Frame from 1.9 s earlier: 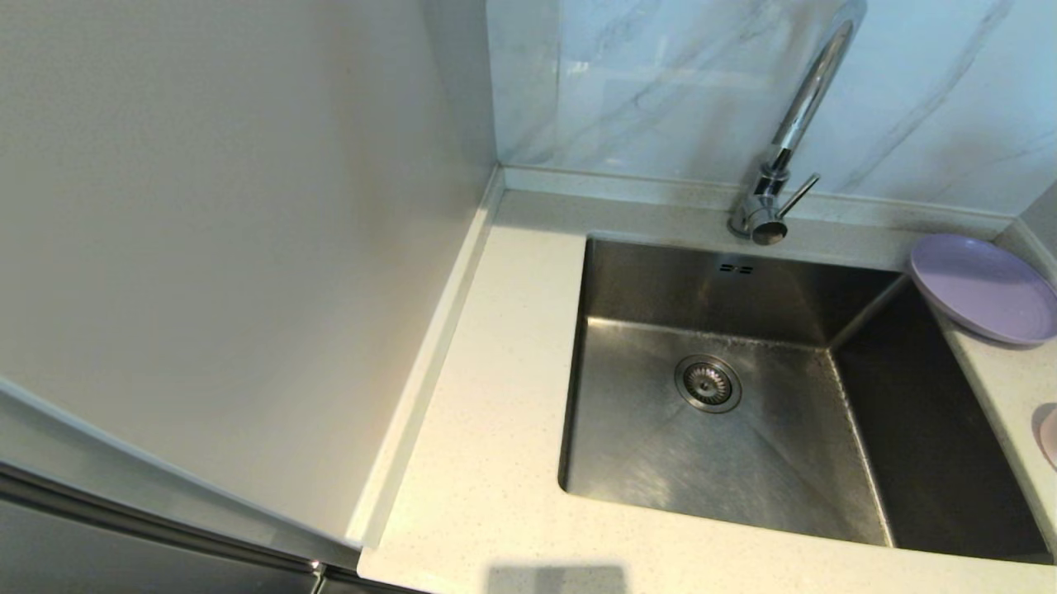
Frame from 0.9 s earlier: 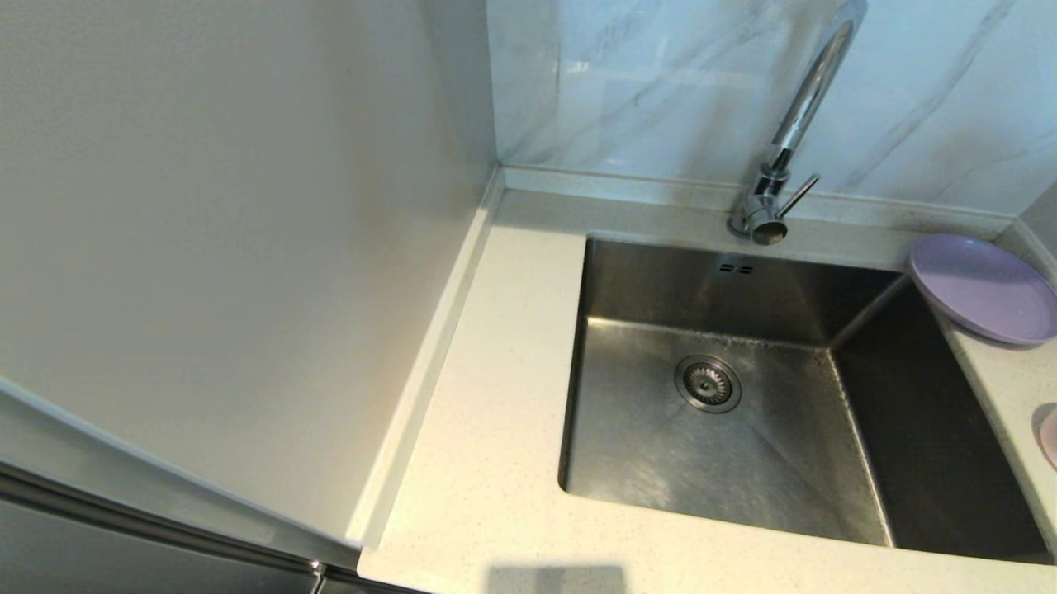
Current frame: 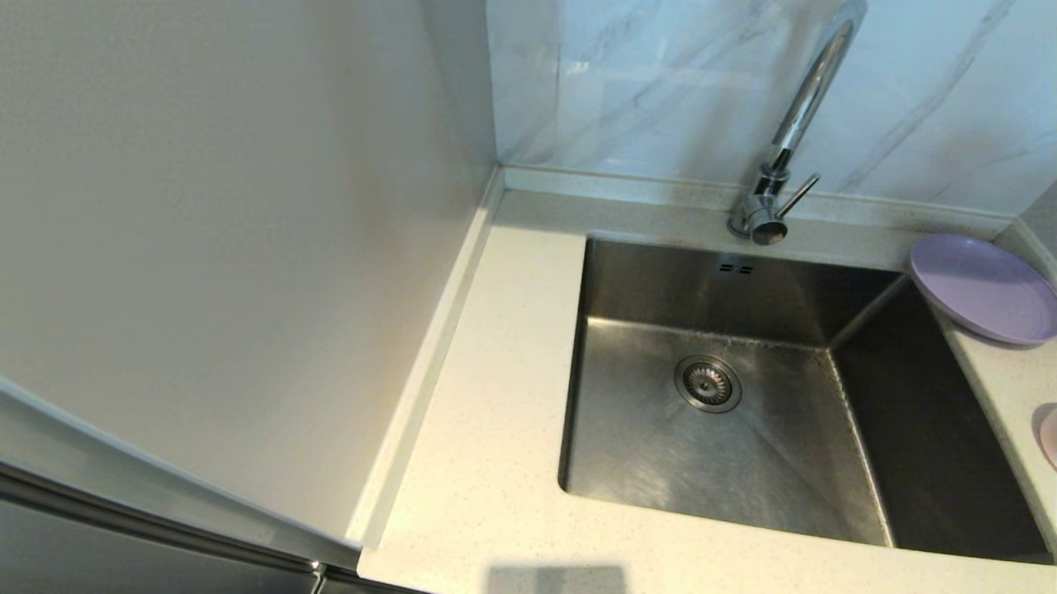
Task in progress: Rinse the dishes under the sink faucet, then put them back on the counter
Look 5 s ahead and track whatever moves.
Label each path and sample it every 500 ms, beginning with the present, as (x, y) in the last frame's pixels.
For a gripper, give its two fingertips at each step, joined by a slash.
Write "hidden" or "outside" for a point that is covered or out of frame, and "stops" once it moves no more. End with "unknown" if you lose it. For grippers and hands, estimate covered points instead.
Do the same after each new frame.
robot's right gripper: outside outside outside outside (1008, 172)/(1009, 174) (935, 173)/(935, 174) (878, 184)/(878, 185) (869, 161)/(870, 162) (849, 155)/(849, 156) (811, 168)/(812, 169) (806, 185)/(807, 185)

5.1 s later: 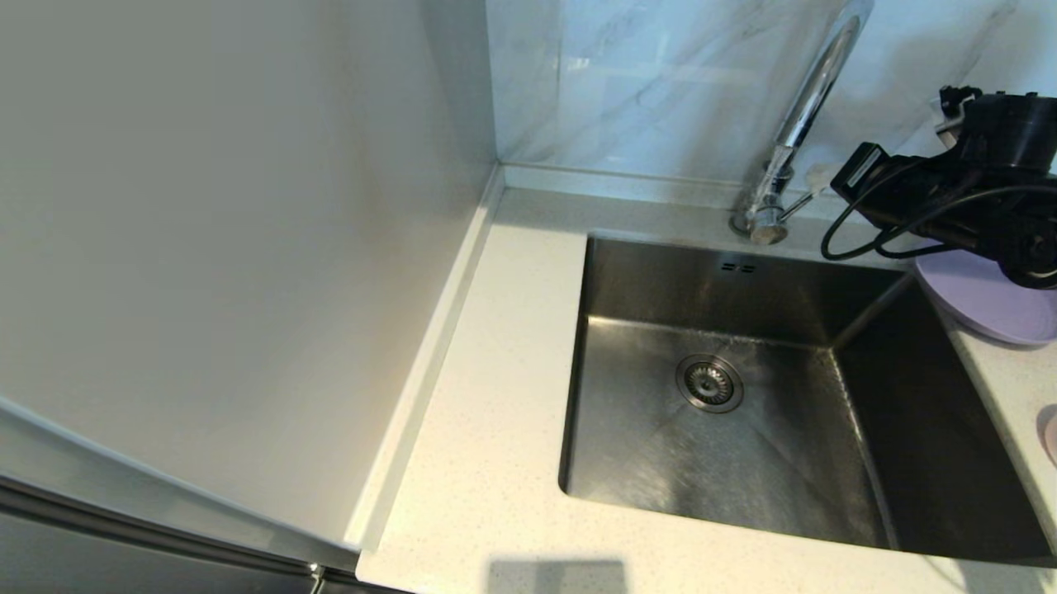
robot's right gripper: (808, 186)/(809, 187) (835, 167)/(836, 167) (915, 208)/(917, 209) (992, 278)/(994, 278) (988, 281)/(990, 281) (967, 285)/(997, 279) (900, 297)/(964, 290) (885, 285)/(959, 277) (883, 291)/(960, 282) (913, 290)/(931, 287) (928, 274)/(930, 274)

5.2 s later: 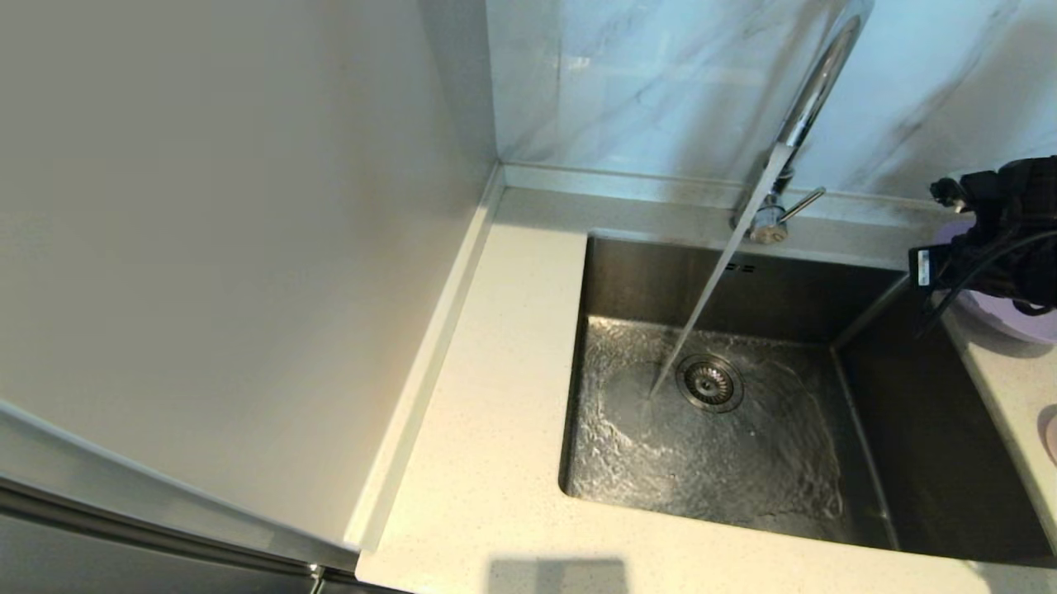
purple plate: (997, 284) (969, 289) (917, 308) (866, 326) (839, 321) (822, 317) (807, 316) (793, 312) (784, 305) (778, 295) (775, 296)
robot's right gripper: (929, 265)/(931, 265) (906, 277)/(909, 277) (877, 293)/(878, 292) (840, 309)/(842, 308) (821, 301)/(822, 301) (815, 264)/(815, 265) (796, 270)/(797, 270) (777, 273)/(778, 273) (768, 264)/(769, 264) (758, 265)/(758, 265) (751, 272)/(752, 272)

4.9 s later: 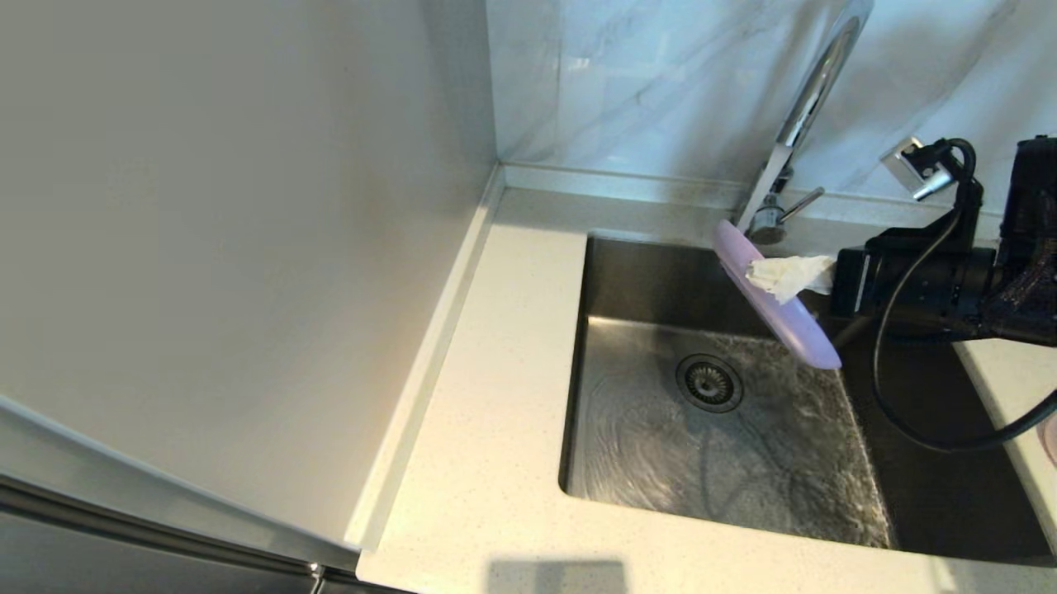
purple plate: (776, 295) (773, 300) (801, 317) (869, 327) (897, 346) (930, 355) (958, 323) (952, 292) (965, 277) (984, 280) (989, 287)
robot's right gripper: (752, 270)/(753, 270) (742, 273)/(743, 273) (766, 304)/(768, 304) (865, 269)/(865, 270) (890, 309)/(891, 310) (919, 277)/(920, 278) (907, 261)/(909, 261) (882, 253)/(884, 253) (893, 257)/(895, 256) (913, 263)/(915, 263) (918, 265)/(920, 265)

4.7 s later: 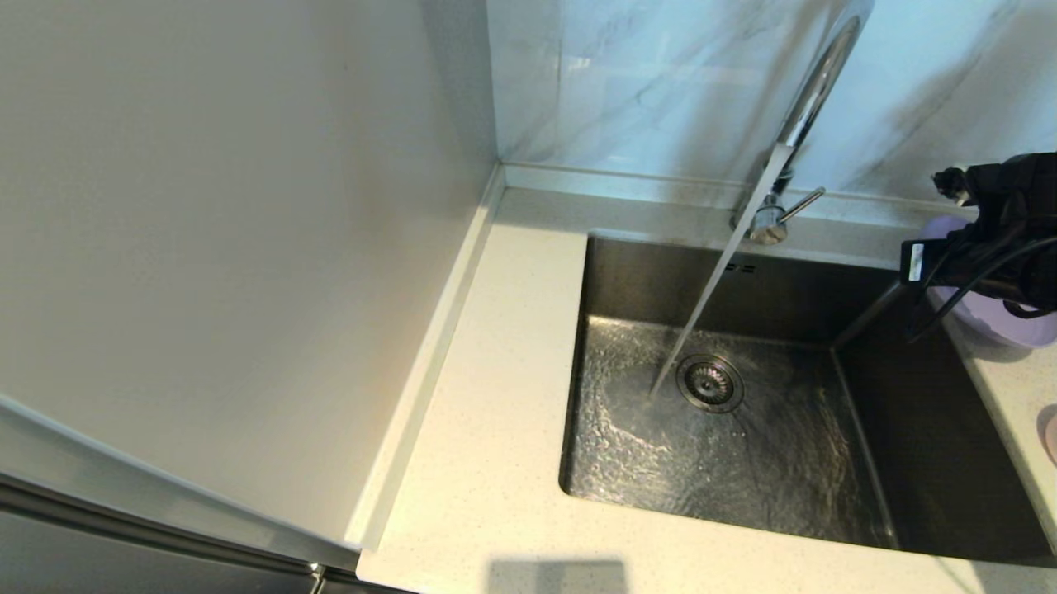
purple plate: (991, 282) (987, 290) (974, 297) stops
robot's right gripper: (918, 260)/(920, 260) (917, 267)/(919, 267) (902, 261)/(939, 259) (899, 244)/(969, 242) (916, 241)/(1005, 234) (957, 299)/outside (957, 342)/(1041, 398) (1012, 423)/(1053, 443) outside outside outside

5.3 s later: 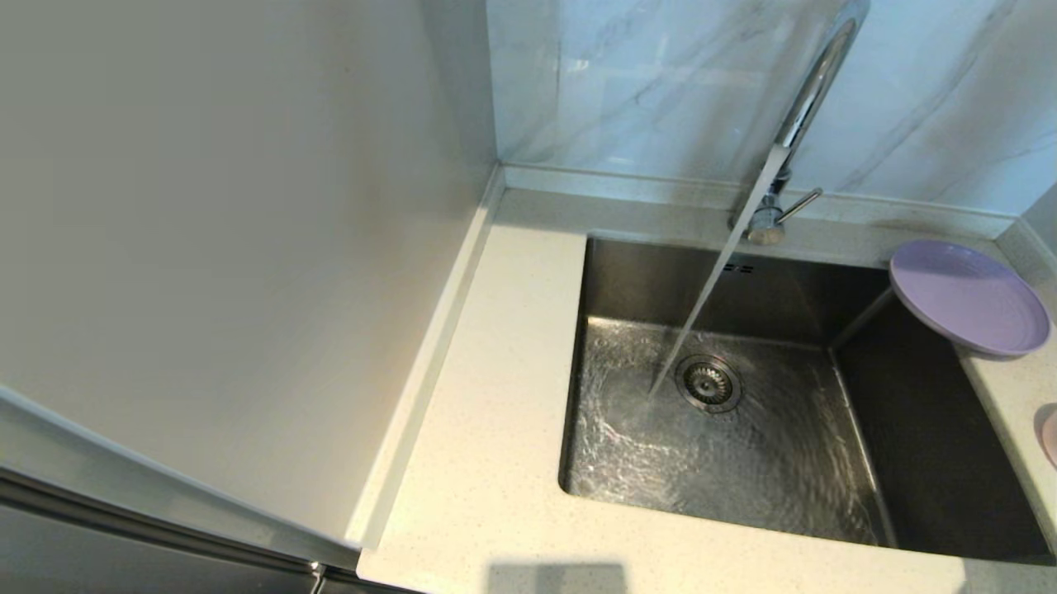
pink bowl: (1052, 437) (1052, 437) (1052, 437) (1052, 437) (1052, 437) hidden hidden hidden hidden hidden (940, 350)
robot's right gripper: outside outside outside outside (1043, 435)/outside (1033, 430)/outside (1050, 436)/outside outside outside outside (941, 383)/(943, 382)

